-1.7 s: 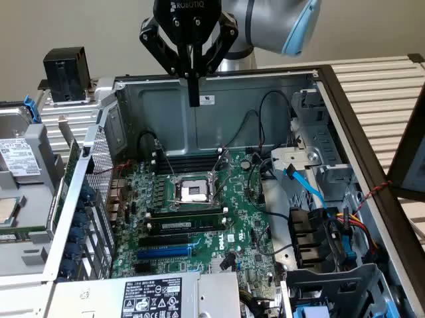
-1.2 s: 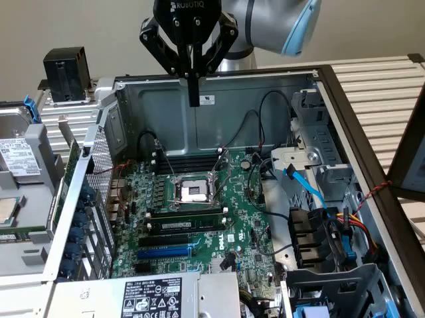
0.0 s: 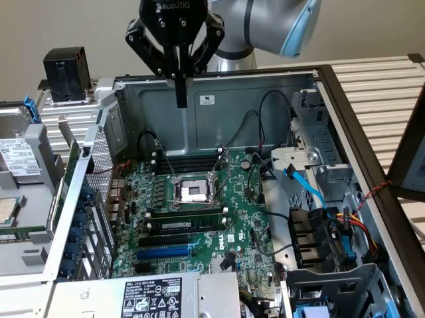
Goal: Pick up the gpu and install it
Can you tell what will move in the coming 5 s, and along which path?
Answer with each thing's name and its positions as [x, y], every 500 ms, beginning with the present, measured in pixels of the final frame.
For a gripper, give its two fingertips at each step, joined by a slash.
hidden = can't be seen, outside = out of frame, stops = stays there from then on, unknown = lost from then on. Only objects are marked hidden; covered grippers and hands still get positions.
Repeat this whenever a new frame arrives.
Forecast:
black Robotiq gripper: [179, 107]/[185, 107] [164, 109]/[169, 109] [148, 110]/[154, 110] [133, 111]/[138, 111] [117, 112]/[122, 112] [101, 114]/[106, 114] [85, 115]/[90, 114] [69, 116]/[74, 116] [55, 118]/[60, 118] [47, 121]/[52, 121] [38, 124]/[44, 124]

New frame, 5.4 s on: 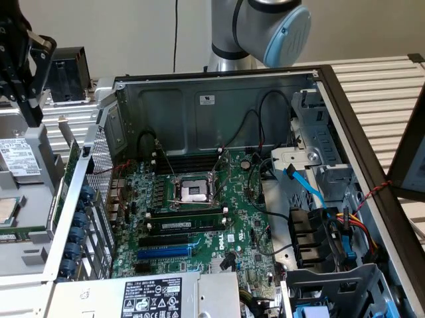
black Robotiq gripper: [32, 127]/[37, 126] [30, 128]/[35, 127] [24, 131]/[34, 129] [17, 134]/[33, 132] [14, 140]/[35, 137] [13, 144]/[36, 140] [13, 146]/[36, 142] [14, 150]/[37, 146] [14, 155]/[39, 150] [16, 161]/[42, 155] [17, 165]/[45, 159]

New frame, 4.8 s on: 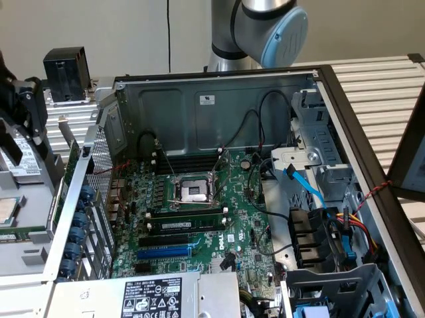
black Robotiq gripper: [17, 164]/[44, 158] [19, 167]/[46, 161] [21, 171]/[49, 164] [25, 176]/[51, 168] [28, 180]/[54, 173] [31, 184]/[57, 177] [35, 188]/[60, 181] [38, 192]/[64, 185] [42, 196]/[66, 188] [45, 198]/[68, 190] [48, 199]/[69, 191]

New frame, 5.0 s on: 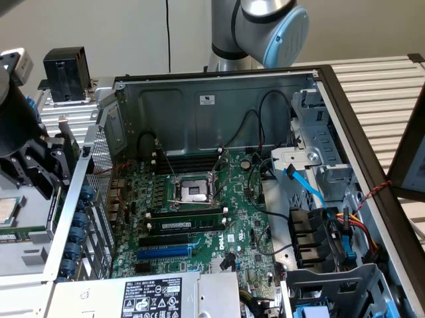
green graphics card: [63, 187] [63, 187] [63, 187] [63, 187] [63, 187] [63, 187] [63, 187] [63, 187] [62, 185] [61, 182] [59, 178]
black Robotiq gripper: [48, 199]/[69, 191] [51, 201]/[69, 194] [53, 203]/[69, 196] [54, 203]/[68, 197] [55, 203]/[67, 198] [56, 203]/[66, 199] [56, 203]/[65, 199] [57, 202]/[64, 200] [56, 199]/[63, 197] [55, 194]/[61, 192] [52, 187]/[59, 185]

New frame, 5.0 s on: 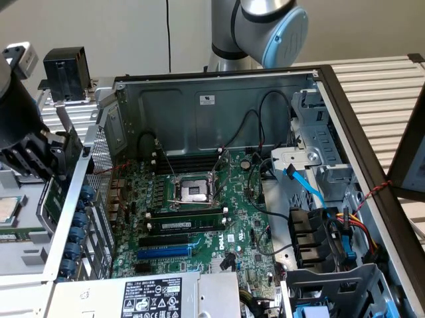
green graphics card: [59, 178] [60, 180] [63, 186] stops
black Robotiq gripper: [52, 187]/[59, 185] [51, 185]/[61, 183] [51, 188]/[63, 186] [50, 189]/[64, 187] [49, 189]/[65, 188] [49, 192]/[66, 190] [50, 195]/[67, 192] [50, 198]/[67, 195] [50, 201]/[68, 197] stops

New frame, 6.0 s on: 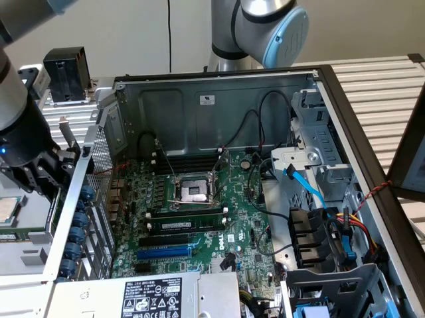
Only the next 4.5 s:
green graphics card: [63, 187] [63, 187] [63, 186] [62, 184] [61, 179] [59, 175] [58, 171] [56, 178] [55, 185] [53, 192]
black Robotiq gripper: [54, 205]/[67, 202] [55, 203]/[65, 201] [56, 201]/[64, 199] [55, 197]/[62, 196] [53, 190]/[59, 189] [51, 183]/[57, 182] [49, 177]/[56, 176] [46, 181]/[55, 180] [44, 185]/[54, 185] [41, 189]/[53, 189]

